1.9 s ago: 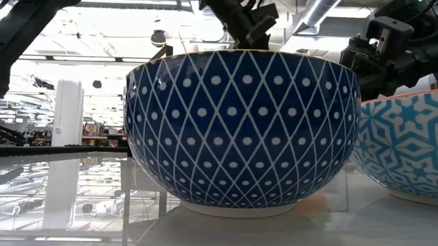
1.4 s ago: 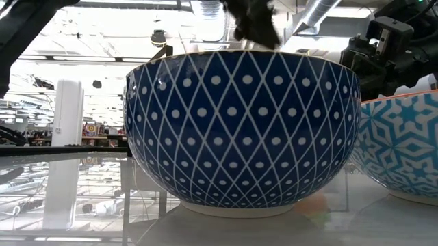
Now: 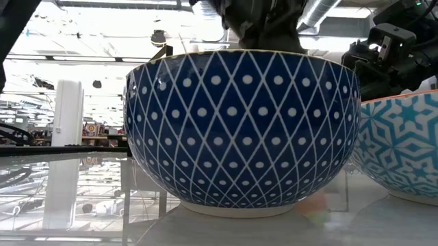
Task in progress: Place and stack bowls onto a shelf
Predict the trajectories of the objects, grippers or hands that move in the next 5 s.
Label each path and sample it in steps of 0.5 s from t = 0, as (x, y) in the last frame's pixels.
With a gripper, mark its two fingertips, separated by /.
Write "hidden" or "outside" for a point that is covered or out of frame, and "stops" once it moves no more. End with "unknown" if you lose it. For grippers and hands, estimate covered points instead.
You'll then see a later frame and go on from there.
translucent green bowl: hidden hidden hidden hidden hidden (294, 28) (285, 36) (270, 49) (257, 60) hidden hidden
robot's left gripper: (302, 87)/(311, 77) (292, 106)/(300, 98) (294, 115)/(296, 112) (298, 110)/(298, 110) (303, 87)/(303, 87) (313, 19)/(313, 19) (287, 28)/(287, 28) (264, 57)/(264, 57) (263, 64)/(263, 64) (260, 68)/(260, 68) (260, 64)/(261, 66)

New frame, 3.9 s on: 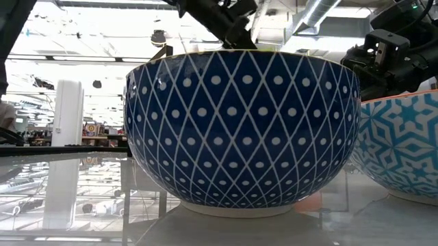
robot's left gripper: (263, 61)/(263, 61) (260, 67)/(260, 67) (259, 67)/(260, 68) (278, 19)/(279, 16) (292, 44)/(291, 38) (290, 83)/(288, 80) (285, 123)/(283, 122) (270, 140)/(269, 142) (275, 137)/(274, 139) (274, 153)/(273, 154) (287, 148)/(287, 148)

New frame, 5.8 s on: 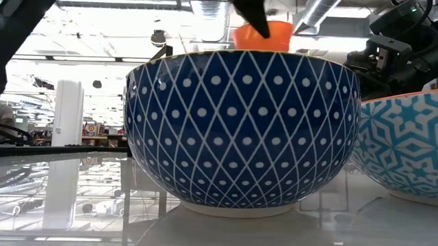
small orange bowl: (264, 40) (257, 51) hidden hidden hidden hidden hidden hidden hidden hidden hidden
robot's left gripper: (267, 39)/(267, 39) (264, 49)/(264, 49) (259, 66)/(259, 66) (256, 67)/(257, 67) (266, 28)/(269, 27) (274, 6)/(277, 1) (274, 5)/outside (271, 8)/(275, 2) (270, 10)/(273, 5) (261, 17)/(262, 13) (258, 19)/(257, 16)
robot's right gripper: (333, 112)/(333, 118) (333, 113)/(333, 119) (334, 117)/(334, 122) (334, 117)/(334, 122) (346, 101)/(345, 106) (423, 106)/(421, 108) outside outside outside (431, 121)/(431, 123) (409, 115)/(411, 117)

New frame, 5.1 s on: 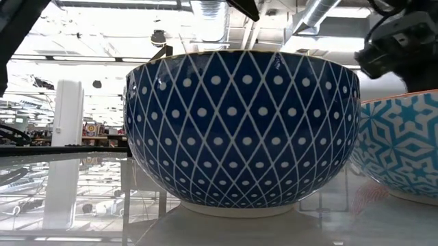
red patterned bowl: hidden hidden hidden hidden (320, 152) (320, 152) (320, 152) (308, 120) (293, 80) (278, 40) (250, 41)
robot's left gripper: (258, 20)/(257, 16) (256, 25)/(255, 21) (255, 27)/(253, 23) (248, 5)/outside (279, 26)/(263, 21) (290, 87)/(269, 93) (294, 122)/(272, 130) (274, 150)/(272, 151) (284, 114)/(283, 114) (286, 23)/(286, 23) (224, 59)/(224, 59)
robot's right gripper: (421, 116)/(423, 117) outside (342, 141)/(344, 143) (337, 91)/(339, 93) (354, 49)/(355, 52) (362, 54)/(363, 57) stops

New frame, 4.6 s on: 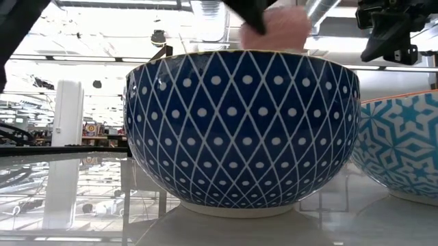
red patterned bowl: (275, 32) (244, 43) (212, 54) (193, 61) stops
robot's left gripper: (265, 34)/(265, 34) (220, 61)/(220, 61) (214, 66)/(214, 66) (213, 66)/(214, 66) (211, 68)/(217, 65) (213, 63)/(219, 59) (226, 40)/(230, 32) outside (255, 1)/outside (245, 2)/outside (241, 4)/outside
robot's right gripper: (362, 57)/(363, 60) (362, 57)/(363, 60) (362, 57)/(362, 60) (362, 57)/(363, 60) (362, 57)/(363, 60) (362, 57)/(363, 60) (362, 57)/(363, 60) (415, 74)/(416, 78) outside outside outside

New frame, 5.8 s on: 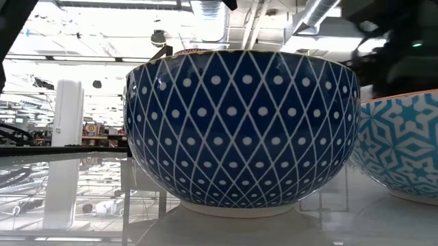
black and white patterned bowl: hidden (344, 148) (344, 148) (344, 148) (344, 148) (341, 148) (338, 147) (335, 145) stops
robot's left gripper: (235, 8)/outside (235, 10)/(229, 2) (267, 8)/outside (285, 39)/(292, 30) (309, 92)/(320, 87) (312, 131)/(324, 130) (312, 129)/(320, 128) (318, 108)/(322, 107) (306, 121)/(317, 119) (310, 137)/(318, 136) (309, 142)/(309, 142)
robot's right gripper: (393, 156)/(393, 156) (315, 132)/(315, 132) (347, 51)/(346, 52) (416, 23)/(416, 24) (433, 35)/(433, 37) outside outside stops

